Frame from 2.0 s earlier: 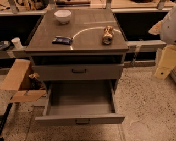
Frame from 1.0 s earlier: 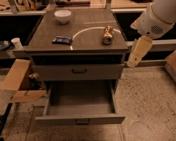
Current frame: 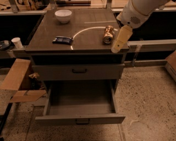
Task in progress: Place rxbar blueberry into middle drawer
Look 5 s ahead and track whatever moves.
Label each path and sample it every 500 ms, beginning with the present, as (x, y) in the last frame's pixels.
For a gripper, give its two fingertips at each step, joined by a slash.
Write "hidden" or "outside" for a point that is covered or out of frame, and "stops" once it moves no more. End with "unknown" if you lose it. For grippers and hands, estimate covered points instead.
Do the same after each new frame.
robot gripper: (114, 51)/(117, 18) (100, 45)/(104, 17) (96, 43)/(100, 17) (87, 43)/(92, 18) (76, 43)/(84, 21) (68, 44)/(76, 23) (62, 44)/(70, 24) (60, 46)/(68, 27) (58, 46)/(65, 31) (59, 44)/(63, 34) (59, 42)/(61, 36)

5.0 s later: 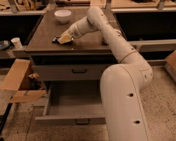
blue rxbar snack bar: (62, 40) (63, 37) (63, 34) (61, 38) (58, 45) (55, 58) (54, 63) (55, 73) (55, 84) (56, 93) (59, 97)
robot gripper: (59, 42)/(61, 36) (60, 39)/(62, 32) (60, 36)/(63, 29) (58, 40)/(60, 33) (55, 48)/(57, 39) (52, 61)/(54, 52) (51, 65)/(53, 57) (52, 76)/(54, 67) (52, 86)/(54, 79) (54, 95)/(56, 88) (57, 100)/(59, 93)

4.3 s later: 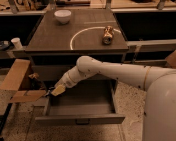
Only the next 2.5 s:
blue rxbar snack bar: (54, 91) (58, 96) (61, 101) (65, 105) (70, 105) (73, 104)
robot gripper: (53, 94)/(55, 86) (56, 98)/(58, 92) (60, 103)/(62, 97) (63, 107)/(65, 101) (68, 107)/(70, 102) (72, 106)/(73, 101)

